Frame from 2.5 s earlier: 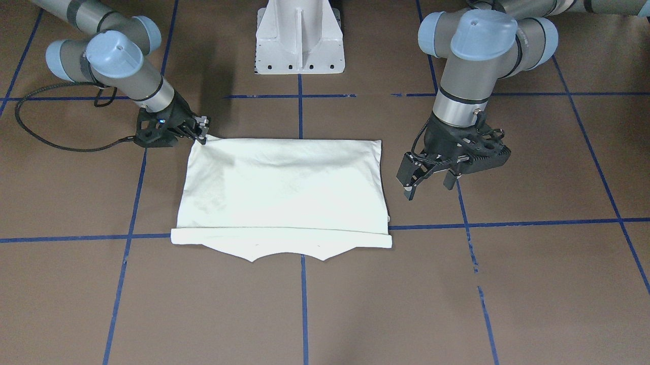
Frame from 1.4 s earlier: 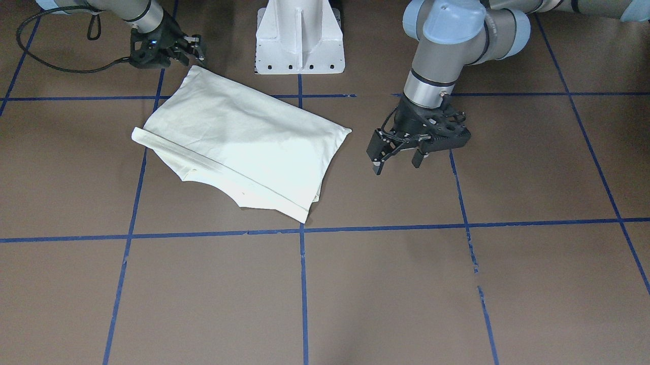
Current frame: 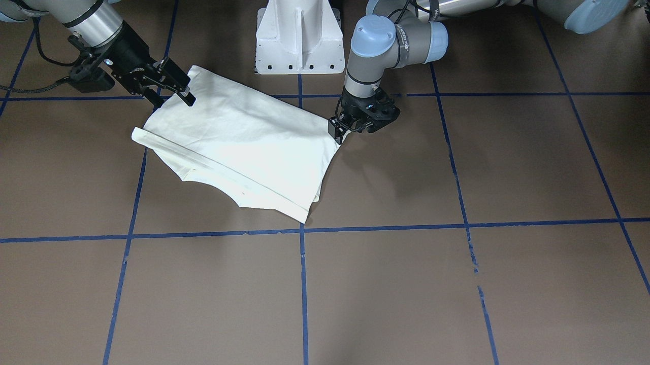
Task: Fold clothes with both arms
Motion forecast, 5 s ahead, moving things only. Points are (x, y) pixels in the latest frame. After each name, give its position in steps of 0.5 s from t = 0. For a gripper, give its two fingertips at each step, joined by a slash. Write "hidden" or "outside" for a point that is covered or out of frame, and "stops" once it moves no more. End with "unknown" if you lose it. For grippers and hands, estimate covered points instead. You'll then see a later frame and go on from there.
white shirt: (242, 144) (242, 144) (255, 150) (269, 157) (284, 164) (305, 193) (312, 204) stops
robot's left gripper: (356, 133)/(337, 144) (353, 129)/(334, 139) (345, 129)/(336, 133) (342, 134)/(341, 134) (372, 180)/(372, 180) (379, 258)/(379, 258) (379, 286)/(373, 288) (415, 272)/(383, 282) (436, 212)/(397, 219) (436, 181)/(398, 185) (429, 176)/(392, 180)
robot's right gripper: (194, 104)/(165, 106) (193, 106)/(164, 107) (193, 106)/(164, 108) (193, 108)/(163, 109) (192, 109)/(163, 110) (191, 112)/(162, 112) (192, 118)/(162, 117) (209, 131)/(179, 130) (261, 130)/(227, 129) (285, 126)/(253, 125) (282, 124)/(250, 121)

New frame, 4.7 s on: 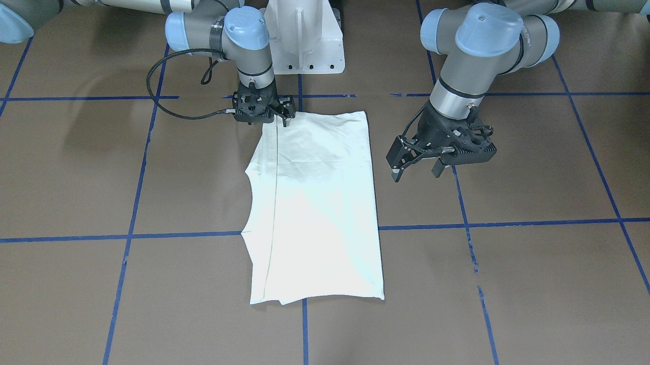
robot's left gripper: (432, 178)/(395, 182) (429, 176)/(391, 179) (427, 175)/(390, 179) (418, 171)/(382, 175) (412, 169)/(376, 172) (394, 154)/(362, 161) (365, 122)/(341, 136) (366, 115)/(345, 129) (365, 114)/(347, 126) (357, 118)/(352, 122) (352, 113)/(351, 113)
robot's right gripper: (285, 125)/(253, 123) (279, 124)/(248, 121) (275, 125)/(243, 121) (259, 134)/(226, 129) (246, 142)/(211, 137) (260, 132)/(224, 130) (273, 126)/(237, 128) stops

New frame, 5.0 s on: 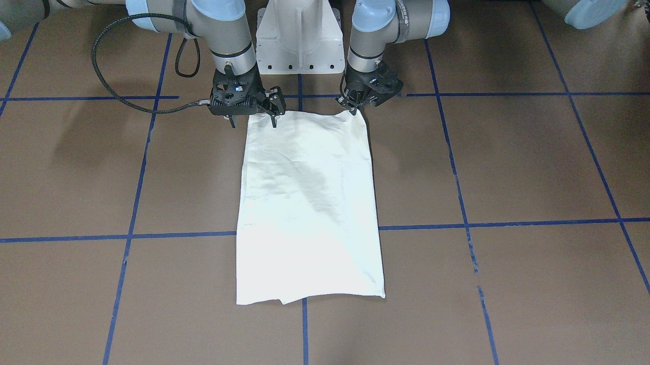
white shirt: (309, 204) (309, 202) (310, 201) (310, 201) (310, 201) (310, 200) (311, 200) (311, 199) (311, 198) (309, 186) (305, 163)
robot's left gripper: (352, 114)/(351, 115) (349, 106)/(348, 106) (348, 104)/(347, 105) (346, 103)/(345, 104) (345, 103)/(344, 103) (344, 102)/(344, 103) (345, 103)/(344, 103) (346, 104)/(345, 104) (345, 103)/(344, 103) (341, 92)/(340, 92) (333, 63)/(332, 63)
robot's right gripper: (275, 125)/(238, 126) (288, 111)/(256, 104) (291, 113)/(264, 102) (288, 121)/(262, 108) (284, 126)/(258, 113) (279, 127)/(254, 114) (276, 126)/(260, 117) (274, 125)/(264, 119) (271, 124)/(270, 124) (268, 110)/(267, 109) (263, 74)/(262, 74)

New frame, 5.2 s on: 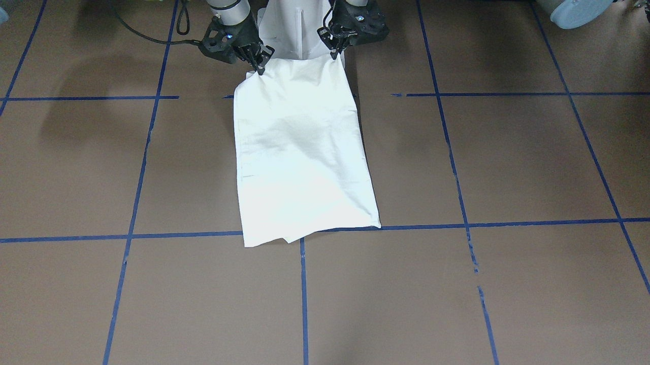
white shirt: (303, 152) (304, 167) (306, 182) (310, 197) (311, 212) (311, 226) stops
robot's left gripper: (333, 58)/(332, 58) (340, 79)/(339, 79) (350, 139)/(349, 139) (360, 186)/(359, 186) (364, 205)/(363, 206) (363, 216)/(362, 216) (408, 245)/(387, 252) (393, 229)/(363, 236) (356, 195)/(330, 201) (338, 172)/(312, 178) (336, 141)/(311, 145)
robot's right gripper: (262, 73)/(262, 72) (263, 103)/(262, 103) (266, 164)/(265, 163) (274, 208)/(273, 208) (272, 222)/(271, 222) (276, 236)/(273, 234) (279, 256)/(248, 243) (270, 263)/(230, 250) (238, 271)/(195, 259) (229, 274)/(186, 262) (223, 277)/(180, 264)

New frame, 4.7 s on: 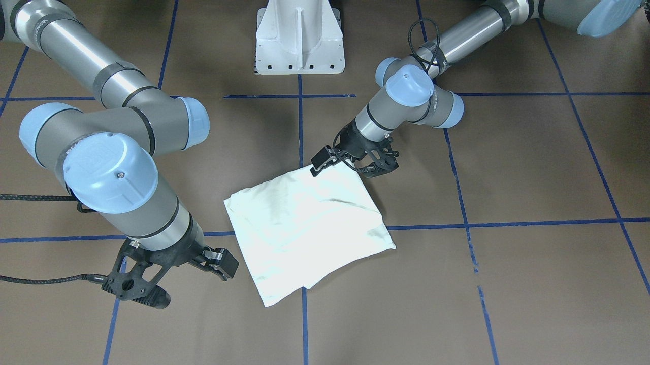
robot's left gripper: (336, 162)/(310, 167) (340, 134)/(315, 138) (408, 156)/(376, 156) (589, 206)/(545, 204) outside outside outside outside outside stops
robot's right gripper: (227, 276)/(183, 263) (216, 275)/(172, 263) (137, 250)/(92, 246) outside outside outside outside outside outside outside outside

